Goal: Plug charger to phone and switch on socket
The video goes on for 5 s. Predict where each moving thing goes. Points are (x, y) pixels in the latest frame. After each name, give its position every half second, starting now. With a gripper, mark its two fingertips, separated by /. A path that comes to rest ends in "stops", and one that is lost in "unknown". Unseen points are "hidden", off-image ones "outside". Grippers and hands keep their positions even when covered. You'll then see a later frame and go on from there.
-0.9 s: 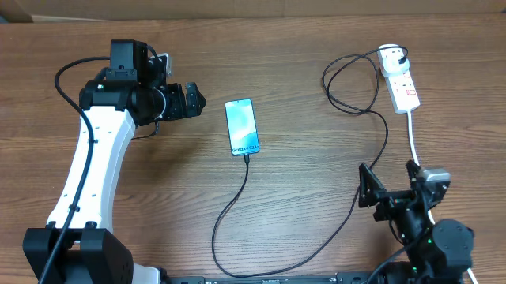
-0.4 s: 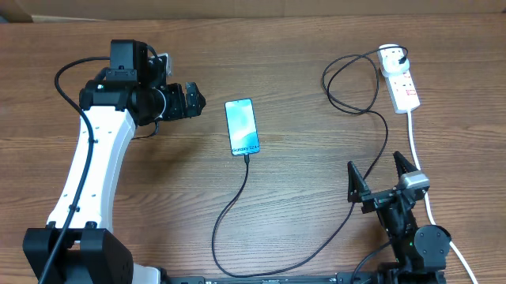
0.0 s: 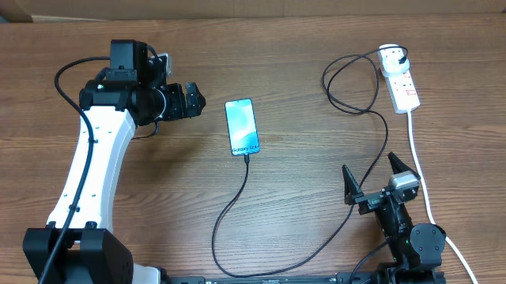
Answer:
robot's left gripper: (166, 111)/(202, 103) (166, 111)/(202, 103) (166, 111)/(202, 103) (166, 111)/(202, 103) (166, 111)/(202, 103) (158, 123)/(196, 114) (143, 145)/(184, 141) (145, 168)/(186, 167) (146, 173)/(187, 176) (147, 165)/(188, 170) (128, 167)/(171, 164)
robot's right gripper: (346, 166)/(388, 154) (353, 163)/(395, 155) (358, 161)/(401, 156) stops

